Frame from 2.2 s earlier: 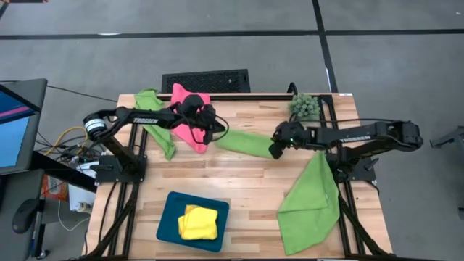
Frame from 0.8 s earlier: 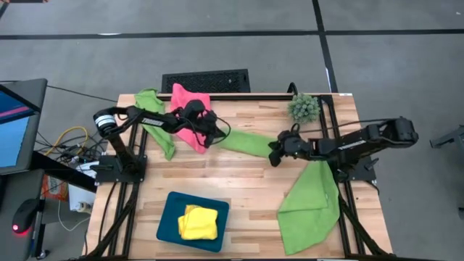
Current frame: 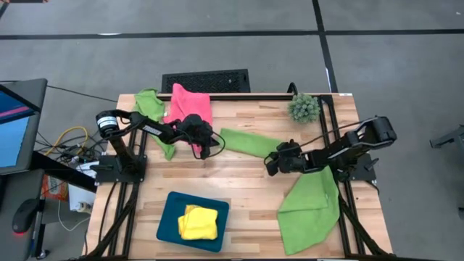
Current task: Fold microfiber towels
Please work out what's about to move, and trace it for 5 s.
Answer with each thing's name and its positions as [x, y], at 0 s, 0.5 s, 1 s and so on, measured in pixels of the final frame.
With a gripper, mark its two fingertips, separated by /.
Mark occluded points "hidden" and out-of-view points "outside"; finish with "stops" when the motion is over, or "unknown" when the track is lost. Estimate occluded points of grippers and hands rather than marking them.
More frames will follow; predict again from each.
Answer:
robot's left gripper: [219, 144]/[219, 144] [219, 146]/[219, 146] [224, 130]/[224, 130] [225, 130]/[225, 130] [227, 132]/[227, 132] [227, 132]/[227, 132] [229, 126]/[229, 126] [239, 147]/[239, 147] [244, 149]/[244, 149] [244, 152]/[244, 152] [251, 144]/[251, 144]
robot's right gripper: [270, 155]/[272, 153] [267, 153]/[269, 151] [263, 139]/[266, 137] [266, 141]/[268, 140] [264, 141]/[266, 140] [270, 139]/[273, 138] [269, 135]/[271, 134] [259, 146]/[261, 144] [258, 151]/[260, 149] [254, 147]/[256, 145] [257, 143]/[259, 141]

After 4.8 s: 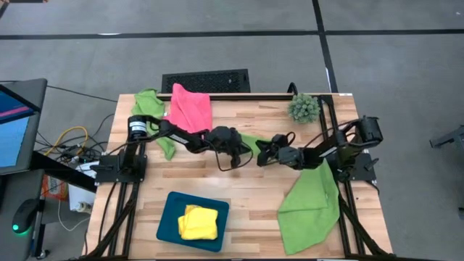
robot's left gripper: [250, 150]/[250, 150] [249, 143]/[249, 143] [249, 146]/[249, 146] [251, 138]/[251, 138] [250, 141]/[250, 141] [251, 139]/[251, 139] [255, 149]/[255, 149] [251, 151]/[251, 151] [250, 152]/[250, 152] [250, 156]/[250, 156] [250, 157]/[250, 157]
robot's right gripper: [256, 142]/[258, 141] [259, 144]/[261, 142] [261, 145]/[263, 144] [260, 144]/[263, 142] [259, 148]/[260, 147] [279, 154]/[281, 154] [287, 154]/[293, 154] [282, 157]/[290, 157] [280, 158]/[288, 159] [281, 158]/[287, 158] [284, 159]/[285, 159]

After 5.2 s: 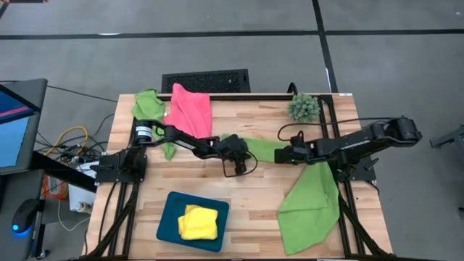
folded green microfiber towel: [254, 149] [254, 149] [255, 149] [254, 149] [251, 148] [245, 147] [240, 146] [236, 145] stops
robot's left gripper: [249, 158]/[249, 158] [249, 151]/[249, 151] [249, 143]/[249, 143] [249, 145]/[249, 145] [250, 143]/[250, 143] [227, 139]/[227, 139] [217, 143]/[217, 143] [220, 145]/[220, 145] [221, 145]/[221, 145] [225, 144]/[225, 144] [217, 138]/[217, 138]
robot's right gripper: [284, 157]/[284, 157] [282, 156]/[283, 156] [282, 156]/[282, 156] [279, 153]/[279, 153] [273, 148]/[273, 148] [269, 144]/[269, 144] [259, 144]/[259, 143] [242, 145]/[242, 145] [229, 145]/[229, 145] [226, 144]/[228, 143] [224, 136]/[228, 131]

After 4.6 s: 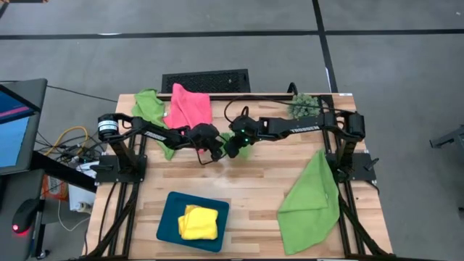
robot's left gripper: [223, 145]/[223, 145] [216, 135]/[216, 135] [228, 146]/[228, 146] [223, 145]/[223, 145] [223, 131]/[223, 131] [229, 142]/[229, 142] [227, 143]/[227, 143] [228, 136]/[228, 136] [228, 134]/[228, 134] [228, 144]/[228, 144] [223, 147]/[223, 147]
robot's right gripper: [226, 144]/[228, 142] [228, 134]/[232, 129] [241, 150]/[244, 146] [242, 155]/[245, 153] [239, 156]/[242, 153] [237, 150]/[240, 147] [237, 154]/[239, 151] [238, 138]/[241, 135] [236, 138]/[239, 135] [232, 154]/[235, 150] [232, 157]/[235, 154]

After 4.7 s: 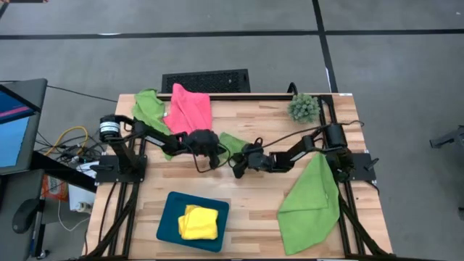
folded green microfiber towel: [231, 146] [232, 146] [232, 145] [232, 144] [231, 144] [225, 148] [210, 160] [188, 199] [192, 215] [198, 221] [199, 221]
robot's left gripper: [226, 150]/[226, 150] [225, 145]/[225, 145] [223, 134]/[223, 134] [222, 138]/[222, 138] [222, 140]/[222, 140] [214, 138]/[214, 138] [189, 130]/[189, 130] [167, 134]/[167, 134] [165, 140]/[165, 140] [166, 146]/[166, 146] [166, 154]/[166, 154]
robot's right gripper: [233, 157]/[235, 154] [236, 154]/[239, 152] [251, 153]/[258, 151] [239, 148]/[248, 150] [240, 146]/[244, 147] [239, 150]/[240, 149] [215, 162]/[216, 162] [188, 201]/[189, 201] [200, 223]/[202, 222] [206, 225]/[215, 223] [207, 220]/[215, 216]

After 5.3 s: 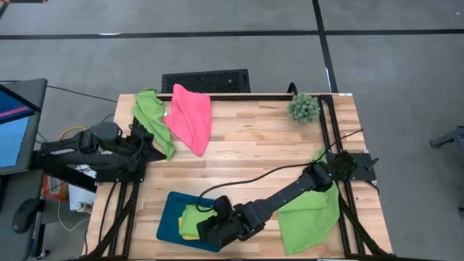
robot's left gripper: [167, 159]/[167, 159] [175, 201]/[175, 201] [186, 224]/[186, 224] [191, 226]/[191, 226] [190, 223]/[190, 223] [175, 202]/[175, 202] [169, 198]/[169, 198] [174, 177]/[174, 177] [165, 146]/[166, 151] [165, 125]/[169, 129] [180, 119]/[185, 122]
robot's right gripper: [207, 221]/[213, 218] [208, 219]/[213, 216] [210, 224]/[214, 220] [211, 225]/[215, 221] [213, 219]/[217, 216] [228, 225]/[233, 222] [225, 219]/[231, 216] [223, 198]/[228, 194] [216, 169]/[221, 164] [242, 116]/[252, 106] [228, 103]/[237, 95]

